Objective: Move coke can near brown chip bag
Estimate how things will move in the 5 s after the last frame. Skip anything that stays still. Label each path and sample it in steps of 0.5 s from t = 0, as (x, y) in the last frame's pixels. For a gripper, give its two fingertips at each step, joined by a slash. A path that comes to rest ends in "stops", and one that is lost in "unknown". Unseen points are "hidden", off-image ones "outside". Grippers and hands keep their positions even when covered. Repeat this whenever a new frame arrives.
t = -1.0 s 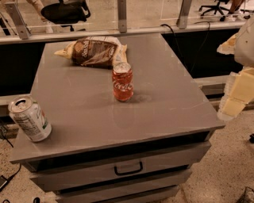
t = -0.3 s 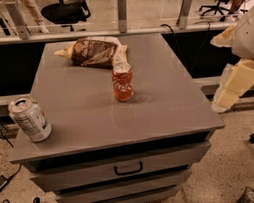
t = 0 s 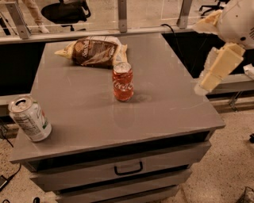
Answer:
red Coca-Cola can: (123, 82) (123, 82) (123, 82) (123, 82) (123, 82) (123, 82) (123, 82) (122, 81) (119, 80) (114, 77) (105, 73)
robot gripper with yellow fingers: (200, 92)/(194, 27) (172, 76)/(168, 13) (157, 71)/(156, 11) (149, 78)/(148, 24) (142, 86)/(140, 38) (136, 93)/(133, 49) (133, 97)/(128, 60) (126, 90)/(125, 69) (123, 87)/(122, 69) (122, 86)/(121, 65) (125, 91)/(121, 62)

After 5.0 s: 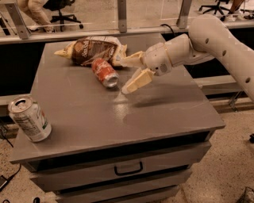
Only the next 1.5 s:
robot gripper with yellow fingers: (125, 91)/(121, 62) (127, 92)/(123, 65) (129, 95)/(125, 61) (132, 98)/(127, 57)

